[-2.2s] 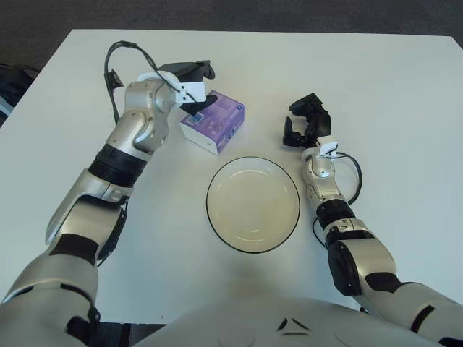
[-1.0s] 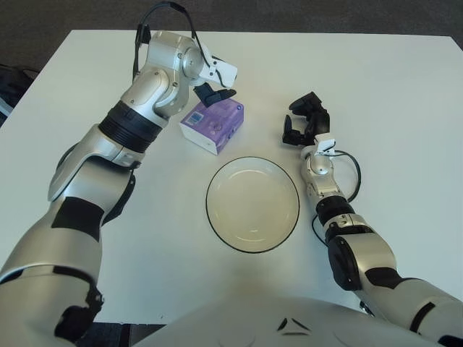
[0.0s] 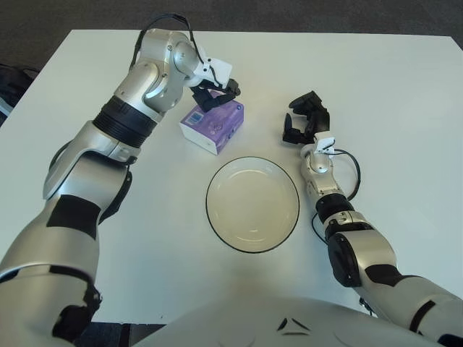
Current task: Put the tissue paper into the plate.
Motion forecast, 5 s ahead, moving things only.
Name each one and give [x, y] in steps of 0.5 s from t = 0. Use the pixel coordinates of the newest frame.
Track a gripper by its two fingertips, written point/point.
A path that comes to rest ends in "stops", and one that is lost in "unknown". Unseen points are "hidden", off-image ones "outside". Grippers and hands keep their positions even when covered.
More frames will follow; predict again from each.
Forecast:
purple tissue pack: [213, 121] [212, 122] [211, 123] [207, 120] [200, 113] [193, 108] [188, 104] [184, 101] stops
left gripper: [234, 96]/[238, 93] [235, 103]/[237, 96] [235, 110]/[236, 98] [231, 117]/[228, 99] [223, 123]/[220, 97] [213, 125]/[220, 92] [206, 118]/[223, 81] [202, 116]/[226, 78] [202, 120]/[230, 83] [203, 118]/[226, 77] [205, 113]/[222, 65]

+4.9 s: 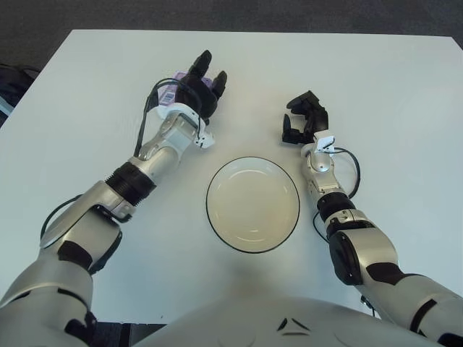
left gripper: [204, 116]/[224, 72] [209, 105]/[219, 48] [212, 97]/[217, 37] [190, 93]/[193, 60] [182, 96]/[177, 74] [183, 97]/[172, 77] [185, 95]/[174, 77] [187, 94]/[176, 77] [189, 94]/[180, 77] [193, 93]/[184, 76] [197, 90]/[188, 75]

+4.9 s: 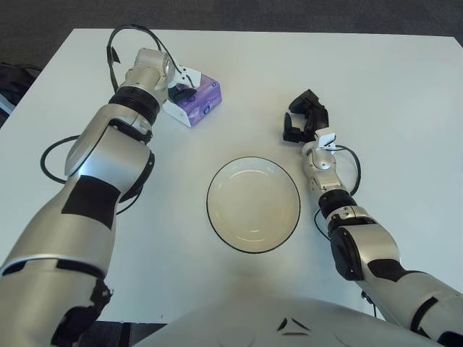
purple tissue pack: [192, 98] [192, 98] [192, 98] [192, 98] [193, 98] [193, 98] [195, 101] [197, 105] stops
left gripper: [196, 91]/[187, 75] [201, 86]/[191, 73] [201, 84]/[192, 73] [198, 86]/[189, 74] [198, 88]/[189, 75] [202, 90]/[192, 76] [204, 94]/[196, 78] [209, 96]/[204, 82] [216, 96]/[214, 85] [219, 97]/[217, 85] [220, 100]/[219, 85]

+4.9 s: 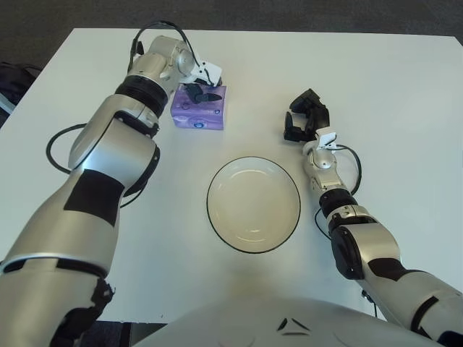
purple tissue pack: [198, 108] [197, 108] [193, 108] [190, 109] [187, 110] [185, 113] [183, 116] [182, 119] stops
left gripper: [221, 98]/[220, 85] [216, 105]/[214, 87] [205, 112]/[211, 84] [198, 115]/[206, 83] [193, 118]/[204, 85] [190, 121]/[202, 89] [189, 125]/[198, 94] [188, 126]/[199, 97] [188, 130]/[200, 101] [189, 134]/[200, 105] [187, 134]/[202, 100]

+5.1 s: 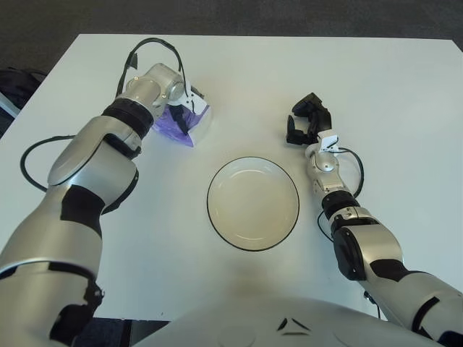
purple tissue pack: [180, 120] [179, 106] [177, 106] [175, 106] [175, 106] [175, 106] [174, 105] [176, 104] [182, 101] [194, 95] [205, 89]
left gripper: [187, 134]/[203, 98] [198, 108]/[184, 85] [196, 110]/[187, 86] [194, 112]/[191, 87] [190, 112]/[189, 86] [187, 113]/[187, 84] [184, 111]/[186, 83] [186, 108]/[187, 80] [191, 106]/[191, 75] [200, 99]/[199, 68] [208, 92]/[204, 61]
right gripper: [290, 115]/[292, 111] [292, 114]/[294, 110] [293, 113]/[296, 108] [294, 112]/[297, 107] [296, 113]/[298, 108] [297, 114]/[300, 109] [299, 115]/[301, 109] [301, 113]/[303, 108] stops

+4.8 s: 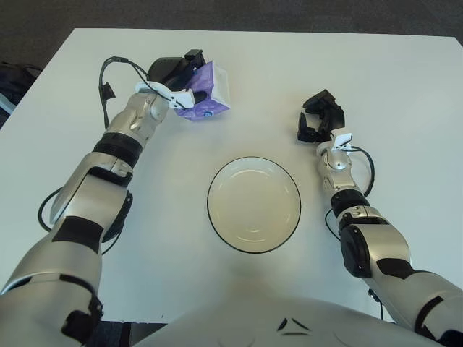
purple tissue pack: [202, 91] [209, 86] [216, 83] [223, 86] [228, 92] [234, 97] [239, 105] [244, 113] [251, 130] [256, 153] [244, 168]
left gripper: [206, 95]/[203, 64] [210, 88]/[205, 58] [214, 84]/[208, 54] [217, 86]/[212, 55] [220, 91]/[216, 57] [222, 97]/[219, 60] [224, 105]/[223, 63] [225, 114]/[228, 65] [230, 133]/[237, 76] [236, 157]/[250, 102] [234, 166]/[249, 127]

